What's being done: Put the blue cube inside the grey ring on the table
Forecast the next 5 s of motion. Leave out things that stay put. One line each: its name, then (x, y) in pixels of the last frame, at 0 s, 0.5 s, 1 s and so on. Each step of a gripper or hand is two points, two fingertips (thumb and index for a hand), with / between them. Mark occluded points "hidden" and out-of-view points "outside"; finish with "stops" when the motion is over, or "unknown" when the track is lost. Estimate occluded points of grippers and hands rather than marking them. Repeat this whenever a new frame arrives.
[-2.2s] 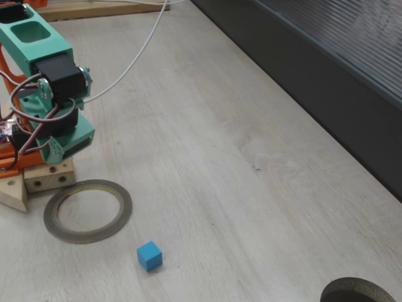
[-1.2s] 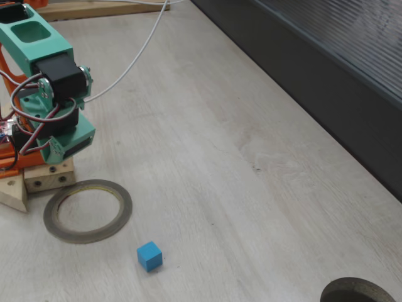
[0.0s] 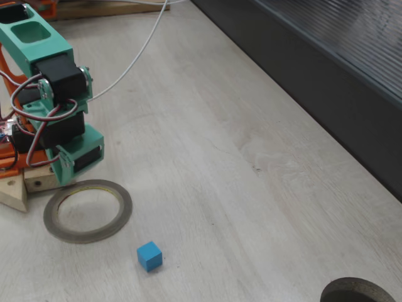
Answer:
hand on the left: outside outside (36, 15)/(49, 11) (43, 21)/(56, 15) (47, 24)/(60, 17) (49, 26)/(63, 18) (51, 27)/(65, 20) (50, 27)/(64, 21) (45, 25)/(60, 23) (41, 24)/(56, 24) (39, 23)/(54, 23)
gripper: (62, 190)/(62, 190) (75, 208)/(75, 208) (82, 219)/(82, 218) (103, 248)/(103, 248) (121, 268)/(121, 268) (124, 273)/(124, 273) (123, 274)/(124, 273) (123, 274)/(123, 274) (123, 274)/(123, 274) (122, 274)/(122, 274) (121, 275)/(126, 272)

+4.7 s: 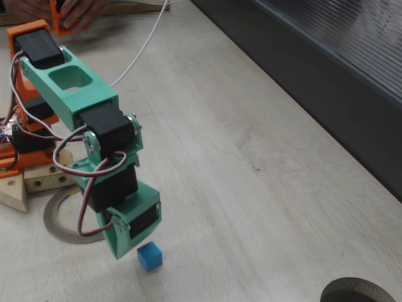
hand on the left: (39, 24)/(54, 25) (39, 23)/(54, 22) (38, 23)/(54, 19) (38, 24)/(57, 17) (47, 34)/(65, 33) (50, 39)/(69, 40) (51, 39)/(70, 40) (51, 38)/(71, 38) (50, 37)/(70, 36) (50, 35)/(68, 33) (49, 34)/(67, 31)
hand on the right: (63, 11)/(66, 25) (65, 6)/(67, 20) (64, 5)/(68, 18) (63, 10)/(68, 21) (65, 18)/(70, 29) (65, 22)/(71, 33) (66, 21)/(72, 32) (67, 17)/(72, 29) (67, 14)/(72, 27) (67, 12)/(70, 24) (68, 10)/(68, 22)
gripper: (121, 275)/(121, 275) (121, 276)/(138, 262) (114, 264)/(153, 236) (114, 264)/(159, 231) (114, 264)/(159, 231) (111, 268)/(154, 236) (111, 269)/(153, 237) (116, 276)/(144, 254) (116, 276)/(144, 254) (116, 278)/(131, 266) (116, 278)/(131, 266)

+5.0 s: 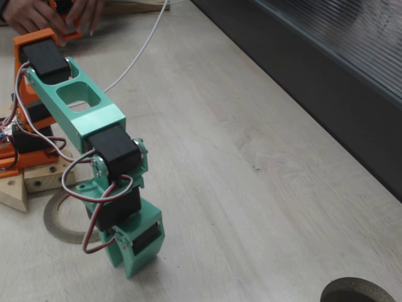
hand on the left: (49, 34)/(67, 31) (44, 21)/(63, 13) outside outside outside outside outside outside outside outside outside
hand on the right: (68, 10)/(68, 22) (72, 3)/(78, 10) outside outside outside outside (39, 2)/(45, 11) (40, 3)/(46, 12) (40, 4)/(48, 14) (41, 5)/(49, 15) (46, 6)/(54, 18)
gripper: (116, 278)/(131, 266) (118, 273)/(134, 262) (121, 267)/(137, 256) (122, 262)/(139, 250) (103, 237)/(119, 227) (83, 220)/(98, 211) (69, 209)/(84, 201) stops

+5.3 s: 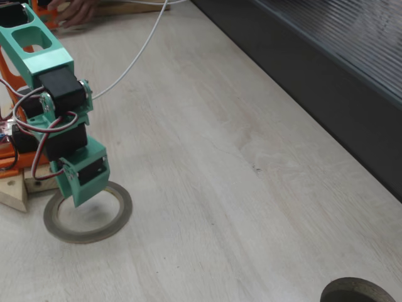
hand on the right: (50, 7)/(57, 20) (39, 12)/(45, 23) (40, 11)/(46, 22) (40, 10)/(45, 21) (40, 9)/(46, 19) (39, 5)/(48, 11) (39, 1)/(49, 5) outside (35, 2)/(44, 5) (37, 2)/(46, 6) (41, 2)/(49, 7)
gripper: (70, 209)/(84, 201) (69, 209)/(84, 201) (69, 209)/(84, 201) (69, 209)/(86, 200) (69, 208)/(102, 190) (67, 201)/(100, 182) (62, 184)/(97, 166) (62, 184)/(97, 167) (61, 184)/(63, 183) stops

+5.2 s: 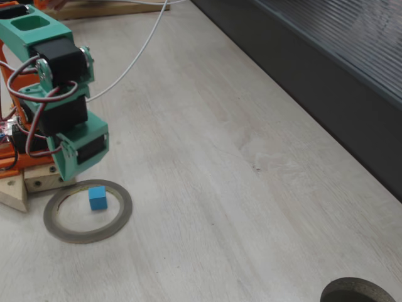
hand on the right: (43, 3)/(50, 7) (45, 4)/(51, 9) (46, 7)/(53, 14) (45, 5)/(53, 12) (43, 4)/(53, 9) outside outside outside (30, 2)/(43, 4) outside outside
gripper: (68, 190)/(69, 190) (75, 198)/(76, 197) (75, 201)/(76, 201) (73, 206)/(74, 206) (73, 206)/(74, 206) (66, 188)/(67, 188) (67, 185)/(68, 185) (60, 175)/(60, 175) (50, 166)/(50, 166) stops

